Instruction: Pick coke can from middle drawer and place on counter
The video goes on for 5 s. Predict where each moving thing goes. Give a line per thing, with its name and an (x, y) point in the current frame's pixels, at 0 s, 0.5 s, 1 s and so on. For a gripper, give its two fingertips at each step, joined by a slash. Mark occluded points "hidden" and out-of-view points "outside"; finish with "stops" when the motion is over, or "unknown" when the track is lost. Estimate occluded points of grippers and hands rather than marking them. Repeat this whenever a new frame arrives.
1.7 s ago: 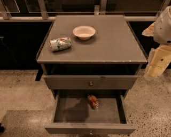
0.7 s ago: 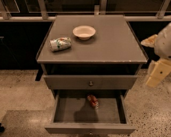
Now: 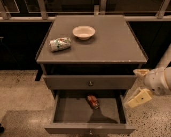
robot gripper with yellow fingers: (125, 105)/(134, 71) (123, 103)/(135, 69) (117, 108)/(133, 78) (111, 114)/(131, 88) (109, 113)/(131, 91) (106, 115)/(129, 95) (98, 120)/(120, 103) (92, 123)/(113, 108) (90, 120)/(111, 105) (86, 114)/(106, 101) (83, 111)/(102, 99)

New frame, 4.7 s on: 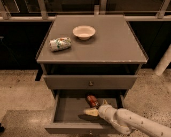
red coke can: (93, 101) (93, 100) (92, 99) (92, 98) (90, 97) stops
robot gripper with yellow fingers: (84, 112)/(104, 100) (83, 110)/(101, 99) (81, 108)/(98, 99) (81, 107)/(95, 99) (83, 105)/(92, 100) (86, 103)/(89, 101) (87, 102)/(88, 101) (84, 104)/(90, 100) (78, 109)/(99, 98) (79, 108)/(100, 97) (79, 104)/(100, 95)

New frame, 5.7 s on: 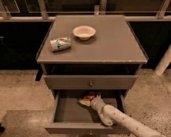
red coke can: (90, 97) (89, 96) (89, 96) (89, 96) (89, 96) (94, 97) (100, 101) (105, 106) (108, 107) (110, 106) (112, 101)
robot gripper with yellow fingers: (79, 101)/(100, 93) (79, 101)/(99, 92) (80, 99)/(97, 92) (81, 98)/(96, 92) (81, 98)/(96, 92) (86, 100)/(101, 94) (92, 105)/(108, 97) (96, 109)/(113, 102) (99, 110)/(116, 103) (101, 109)/(119, 102) (102, 105)/(122, 96)

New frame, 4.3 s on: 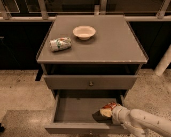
red coke can: (109, 108) (112, 103) (114, 98) (117, 92) (120, 86) (123, 79) (122, 66) (119, 52) (112, 45) (106, 40) (102, 37)
robot gripper with yellow fingers: (100, 111)/(118, 104) (101, 106)/(121, 98) (103, 102)/(124, 92) (104, 97)/(128, 85) (106, 90)/(132, 78) (108, 83)/(136, 72) (107, 71)/(136, 59) (104, 58)/(132, 45) (98, 51)/(125, 38) (92, 46)/(118, 33) (89, 44)/(115, 29)

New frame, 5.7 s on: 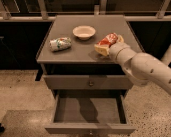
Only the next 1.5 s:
red coke can: (107, 41) (104, 43) (101, 44) (99, 45)
robot gripper with yellow fingers: (95, 46)/(119, 35) (92, 47)/(116, 37) (89, 48)/(113, 38) (87, 49)/(110, 39)

